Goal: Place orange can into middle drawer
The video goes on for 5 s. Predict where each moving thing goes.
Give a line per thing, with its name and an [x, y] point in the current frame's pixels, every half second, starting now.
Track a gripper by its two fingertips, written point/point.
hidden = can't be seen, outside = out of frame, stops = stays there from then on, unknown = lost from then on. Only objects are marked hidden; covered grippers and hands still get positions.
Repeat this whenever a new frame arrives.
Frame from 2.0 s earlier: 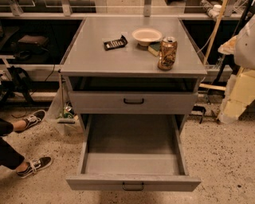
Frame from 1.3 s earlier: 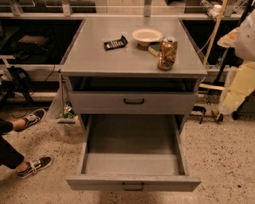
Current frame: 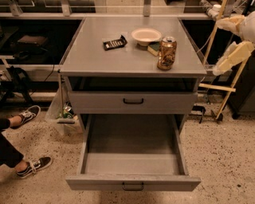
orange can: [168, 53] [168, 53] [168, 53] [168, 53] [168, 53] [168, 53] [168, 53] [168, 53] [168, 53] [167, 52] [174, 51]
robot gripper: [215, 72]/[217, 24] [202, 66]/[205, 22] [189, 60]/[192, 21] [177, 53]/[182, 15] [174, 50]/[184, 12] [173, 54]/[184, 17] [169, 64]/[176, 30] [166, 62]/[172, 33] [165, 60]/[170, 36] [165, 56]/[170, 38] [172, 55]/[176, 39]

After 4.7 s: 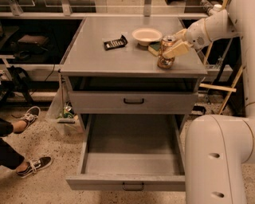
orange can: [167, 52] [178, 51] [198, 44] [213, 39] [209, 43] [198, 82] [193, 95] [191, 103] [188, 121] [182, 131] [178, 136]
robot gripper: [165, 55]/[169, 39] [175, 55]/[180, 38] [195, 51]/[200, 29] [210, 48]/[216, 21] [207, 53]/[212, 26] [199, 91]/[197, 65] [195, 104]/[190, 80] [192, 111]/[187, 88] [189, 129]/[184, 109] [184, 139]/[180, 120] [180, 143]/[176, 125]

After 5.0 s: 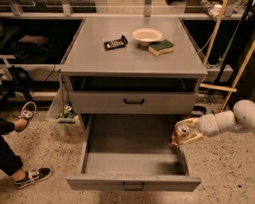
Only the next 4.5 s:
orange can: [178, 136] [165, 146] [160, 149] [161, 151] [157, 156] [152, 161] [149, 161] [140, 164] [138, 163] [138, 160]
robot gripper: [180, 143]/[176, 125] [167, 152]/[163, 135] [162, 155]/[158, 138] [162, 157]/[159, 139] [157, 164]/[155, 145] [151, 169]/[150, 150] [149, 169]/[148, 150] [140, 172]/[140, 153] [139, 170]/[139, 153] [138, 168]/[139, 151]

